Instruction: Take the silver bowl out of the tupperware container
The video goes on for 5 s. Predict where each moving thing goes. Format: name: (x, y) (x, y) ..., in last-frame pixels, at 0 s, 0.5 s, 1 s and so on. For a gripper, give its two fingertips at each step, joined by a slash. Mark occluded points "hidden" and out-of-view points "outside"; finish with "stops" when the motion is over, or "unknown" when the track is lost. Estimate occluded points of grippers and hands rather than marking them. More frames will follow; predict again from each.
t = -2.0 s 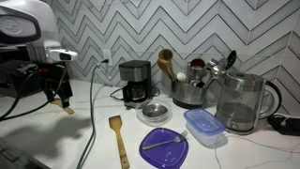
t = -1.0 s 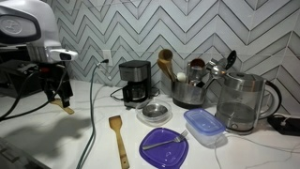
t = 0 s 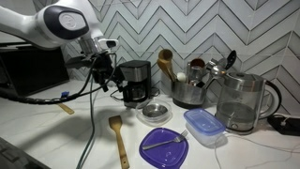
silver bowl: (155, 111) (155, 111) (155, 111) (155, 111) (154, 111) (154, 112) (153, 111) (154, 112) (156, 112) (155, 108) (148, 104)
gripper: (122, 92)/(108, 92) (143, 98)/(128, 100) (152, 105)/(137, 106) (154, 107)/(140, 108) (153, 110)/(142, 109) (151, 111)/(142, 110) (150, 114)/(141, 112) (149, 114)/(144, 113) (148, 109)/(147, 109) (147, 103)/(147, 103) (146, 97)/(145, 97)

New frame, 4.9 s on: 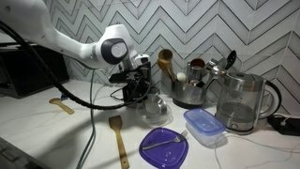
silver bowl: (154, 105) (132, 101) (110, 98) (91, 94) (76, 90) (72, 90) (69, 89) (69, 90) (75, 93) (81, 97) (86, 98)
gripper: (147, 100)/(146, 100) (134, 93)/(134, 93) (104, 92)/(104, 92) (80, 89)/(79, 89) (69, 87)/(69, 87) (69, 87)/(69, 87) (58, 85)/(58, 85) (60, 88)/(60, 88) (68, 92)/(67, 93) (74, 95)/(74, 96) (79, 97)/(79, 97)

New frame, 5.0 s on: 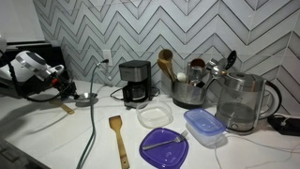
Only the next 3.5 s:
gripper: (79, 97)/(79, 97) (80, 100)/(80, 100) (81, 97)/(78, 100) (76, 84)/(67, 90) (69, 76)/(57, 78) (62, 70)/(50, 70) (60, 67)/(46, 68) (60, 67)/(46, 68)

